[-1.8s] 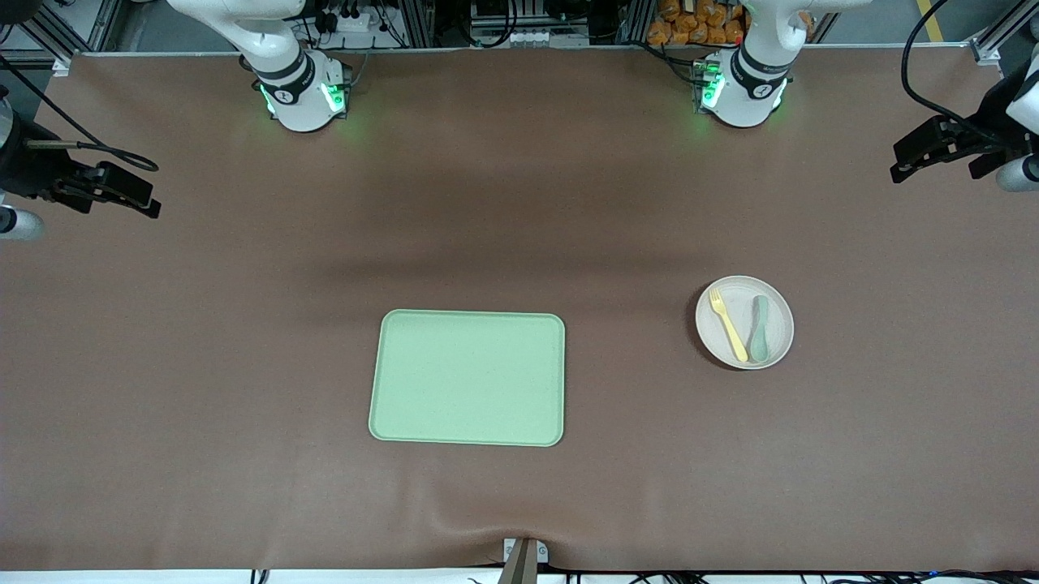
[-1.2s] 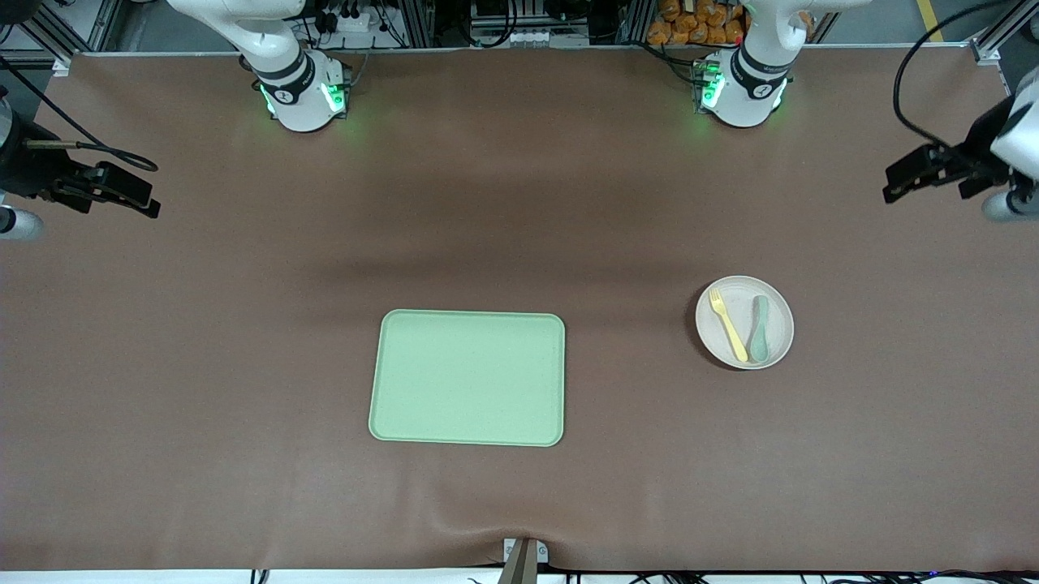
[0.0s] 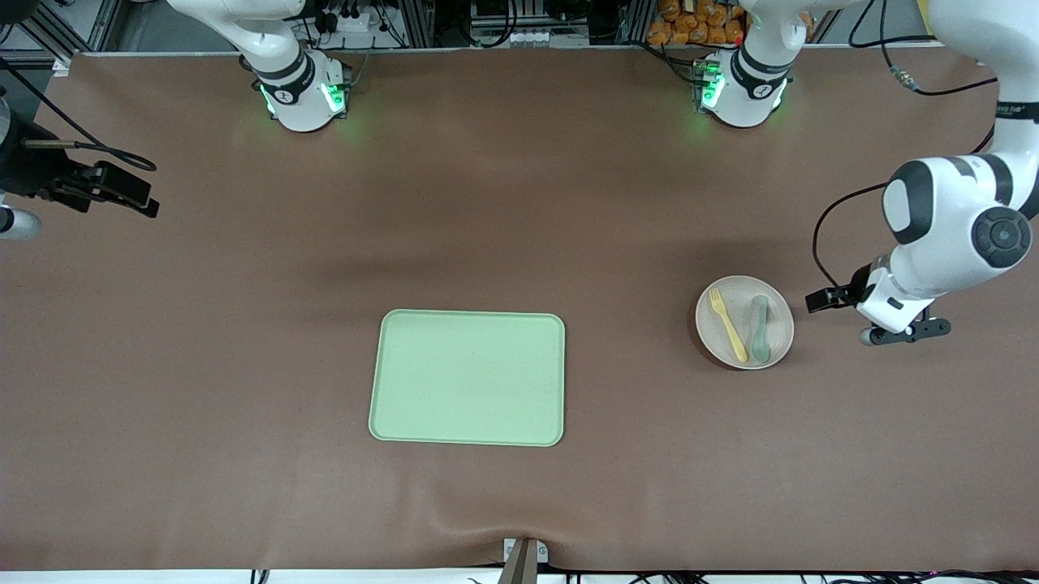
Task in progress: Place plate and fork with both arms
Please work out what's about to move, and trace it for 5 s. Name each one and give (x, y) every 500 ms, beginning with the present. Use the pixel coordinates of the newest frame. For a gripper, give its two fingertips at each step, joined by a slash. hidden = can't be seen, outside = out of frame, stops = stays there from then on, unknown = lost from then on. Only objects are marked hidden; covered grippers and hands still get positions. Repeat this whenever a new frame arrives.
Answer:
beige round plate: (744, 323) (744, 323) (744, 323) (742, 326) (736, 331) (680, 341) (587, 349) (524, 354) (502, 355) (485, 356) (484, 359)
yellow fork: (727, 324) (727, 324) (727, 324) (726, 329) (721, 334) (665, 344) (571, 351) (511, 356) (490, 356) (474, 358) (474, 360)
gray-green spoon: (760, 329) (760, 329) (760, 329) (759, 332) (754, 336) (698, 349) (604, 359) (542, 362) (521, 363) (504, 364) (502, 365)
robot's left gripper: (810, 309)/(855, 301) (788, 318)/(820, 311) (776, 319)/(800, 313) (780, 317)/(786, 315) (777, 318)/(779, 317) (734, 338)/(736, 338) (630, 343)/(632, 344) (556, 346)/(558, 346) (532, 340)/(534, 340) (530, 347)/(532, 347) (516, 352)/(546, 350)

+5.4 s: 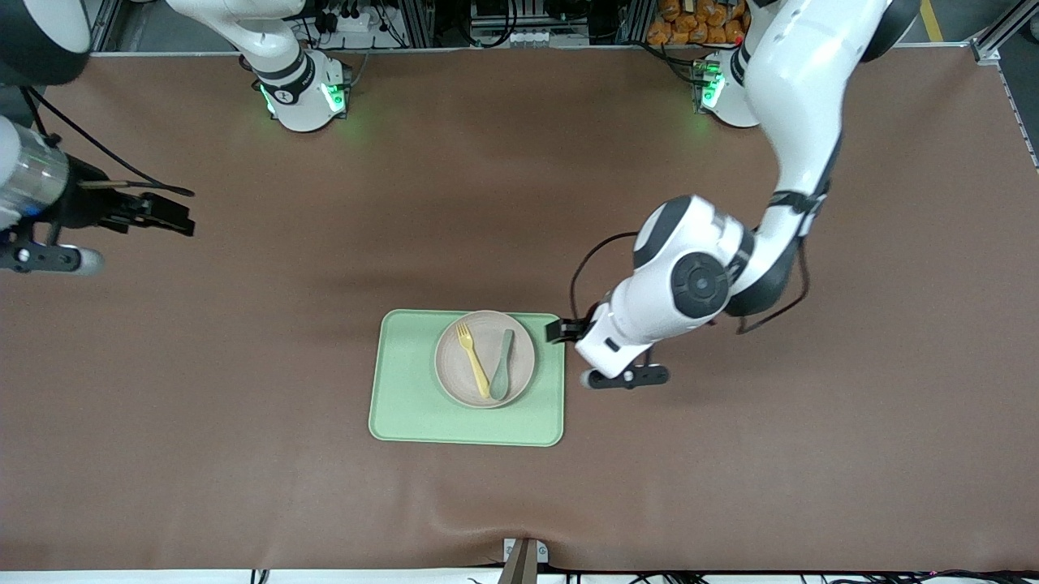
robot's left gripper: (554, 337)/(601, 335) (666, 309)/(722, 301) (783, 260)/(846, 250) (807, 242)/(870, 231) (833, 245)/(896, 236) (830, 241)/(894, 232) (830, 241)/(893, 233) (827, 241)/(891, 233) stops
robot's right gripper: (131, 227)/(191, 229) (222, 269)/(281, 264) (336, 336)/(391, 332) (411, 357)/(459, 352) (440, 362)/(477, 356) (445, 369)/(476, 362) (448, 370)/(476, 363) (454, 367)/(481, 361) (455, 366)/(480, 360) (458, 362)/(477, 357) (463, 356)/(470, 355)

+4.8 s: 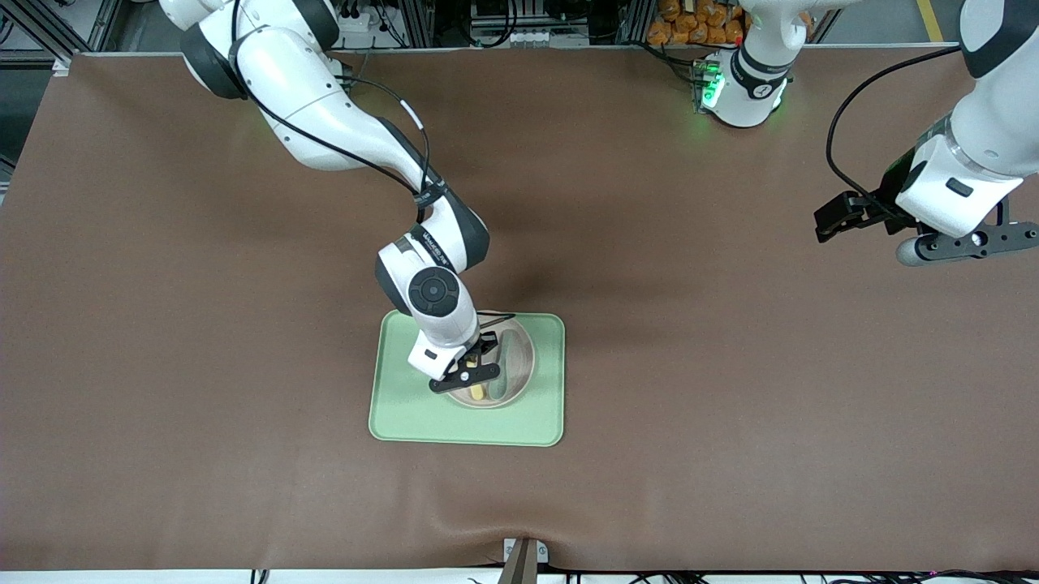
yellow fork: (469, 360) (447, 371) (407, 375) stops
robot's right gripper: (464, 359)/(471, 358) (450, 364)/(457, 362) (402, 375)/(409, 375) (405, 376)/(412, 375) (403, 375)/(413, 375) (375, 381)/(414, 380) (254, 357)/(307, 363) (140, 290)/(196, 301) (101, 227)/(159, 238) (111, 213)/(168, 223) (83, 209)/(148, 217)

